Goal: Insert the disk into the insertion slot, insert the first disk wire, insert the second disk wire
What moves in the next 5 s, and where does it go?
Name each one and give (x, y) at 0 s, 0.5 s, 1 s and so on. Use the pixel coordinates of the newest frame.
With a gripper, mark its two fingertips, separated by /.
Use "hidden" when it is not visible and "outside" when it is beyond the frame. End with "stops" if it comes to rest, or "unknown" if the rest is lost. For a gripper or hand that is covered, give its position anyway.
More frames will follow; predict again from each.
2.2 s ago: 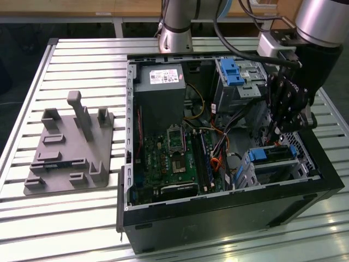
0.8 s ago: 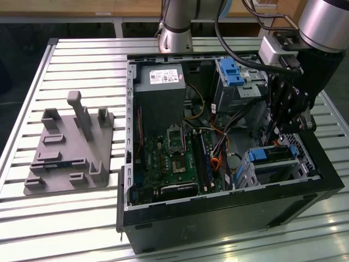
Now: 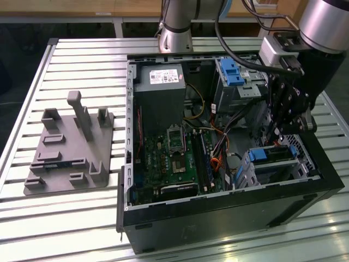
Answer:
gripper: (276, 127)/(277, 128) (277, 128)/(278, 129) (278, 129)/(279, 131) (279, 131)/(280, 132) (279, 131)/(280, 133) (280, 132)/(281, 134) stops

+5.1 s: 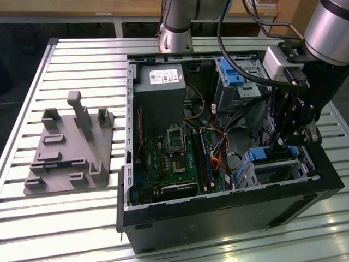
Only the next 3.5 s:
gripper: (280, 134)/(282, 136) (280, 134)/(282, 136) (280, 135)/(281, 137) (279, 136)/(281, 138) (279, 131)/(284, 138) (282, 124)/(288, 131) (287, 116)/(292, 123) (290, 117)/(291, 118)

